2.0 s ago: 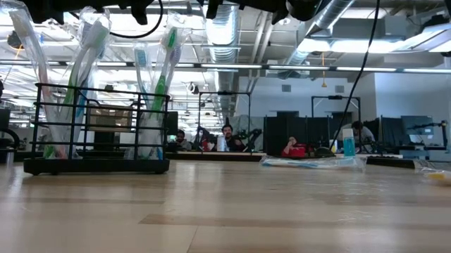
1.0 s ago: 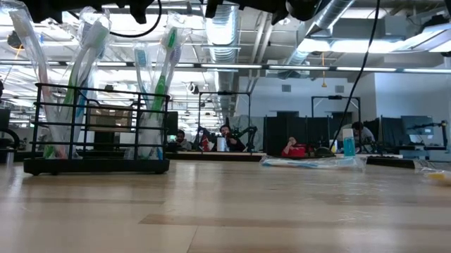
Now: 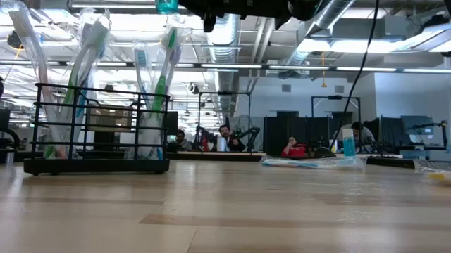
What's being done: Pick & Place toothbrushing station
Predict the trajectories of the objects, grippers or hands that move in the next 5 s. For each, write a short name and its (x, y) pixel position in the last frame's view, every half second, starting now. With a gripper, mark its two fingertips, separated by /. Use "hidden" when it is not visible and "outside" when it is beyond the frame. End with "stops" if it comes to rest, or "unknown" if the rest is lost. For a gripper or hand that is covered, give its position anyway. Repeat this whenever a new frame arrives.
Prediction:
teal mouthwash bottle with white cap: (166, 0) (166, 1) (165, 1) (165, 2) (165, 3) (165, 4) (165, 5) (165, 5) (163, 11) (167, 1) (166, 4)
robot's right gripper: outside outside outside outside outside outside outside outside/(164, 1) (164, 5)/(164, 8) outside outside

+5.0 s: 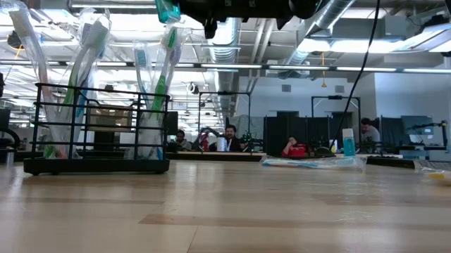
teal mouthwash bottle with white cap: (166, 4) (166, 4) (166, 5) (159, 6) (148, 6) (136, 6) (127, 20) (121, 44) (115, 58) stops
robot's left gripper: outside (168, 11)/outside (166, 7)/(165, 0) (162, 9)/(161, 3) (148, 10)/(145, 3) outside (129, 26)/(124, 20) (127, 47)/(122, 42) (120, 63)/(117, 58) (120, 62)/(117, 57) (120, 59)/(117, 54)
robot's right gripper: outside outside/(164, 1) (164, 0)/(165, 3) (166, 5)/(166, 11) (170, 17)/(170, 25) (174, 30)/(175, 38) (174, 33)/(175, 40) (176, 36)/(177, 44) (176, 36)/(177, 44) (176, 38)/(177, 45) (177, 40)/(178, 48)

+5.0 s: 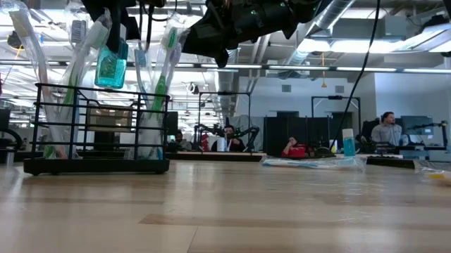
teal mouthwash bottle with white cap: (112, 58) (101, 79) (104, 85) (98, 104) (98, 111) (99, 111) (99, 111) (99, 116) (99, 124) (99, 128) (99, 129)
wrapped white toothbrush: (69, 86) (61, 86) (60, 86) (56, 87) stops
robot's left gripper: (120, 59)/(117, 54) (109, 80)/(106, 76) (112, 85)/(109, 81) (108, 100)/(105, 97) (107, 110)/(103, 106) (109, 109)/(105, 105) (109, 109)/(105, 105) (109, 110)/(104, 105) (109, 108)/(103, 102) (115, 89)/(109, 80) (121, 56)/(116, 45)

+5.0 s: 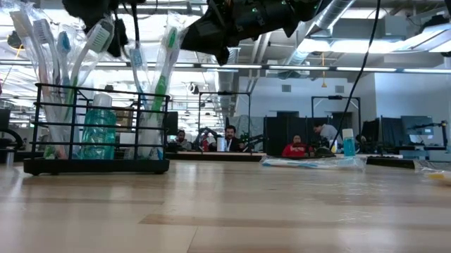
robot's left gripper: (119, 59)/(114, 49) (144, 21)/(142, 9) (157, 27)/(159, 20) (161, 31)/(164, 24) (161, 31)/(164, 24) (161, 31)/(164, 24) (161, 31)/(164, 24) (161, 31)/(164, 25) (159, 45)/(161, 39) (160, 43)/(162, 37) (162, 41)/(164, 35)
robot's right gripper: (178, 38)/(179, 46) (214, 40)/(214, 48) (280, 64)/(282, 69) (311, 87)/(315, 89) (336, 106)/(342, 108) (344, 120)/(351, 121) (342, 128)/(352, 128) (342, 139)/(352, 138) (342, 139)/(352, 139) (345, 145)/(355, 145) (341, 158)/(351, 158)

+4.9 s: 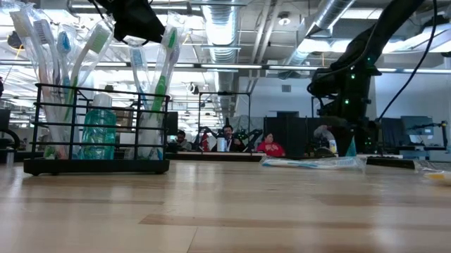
teal mouthwash bottle with white cap: (350, 144) (353, 145) (357, 146) (346, 140) (299, 103) (264, 25) hidden hidden hidden hidden hidden
robot's left gripper: (161, 41)/(164, 35) (162, 40)/(165, 34) (162, 40)/(165, 34) (163, 39)/(165, 33) (168, 29)/(170, 22) (182, 6)/outside outside outside outside outside outside
robot's right gripper: (341, 158)/(351, 157) (344, 159)/(350, 158) (346, 159)/(349, 158) (334, 152)/(337, 152) (287, 110)/(289, 111) (245, 25)/(246, 28) outside outside outside outside outside

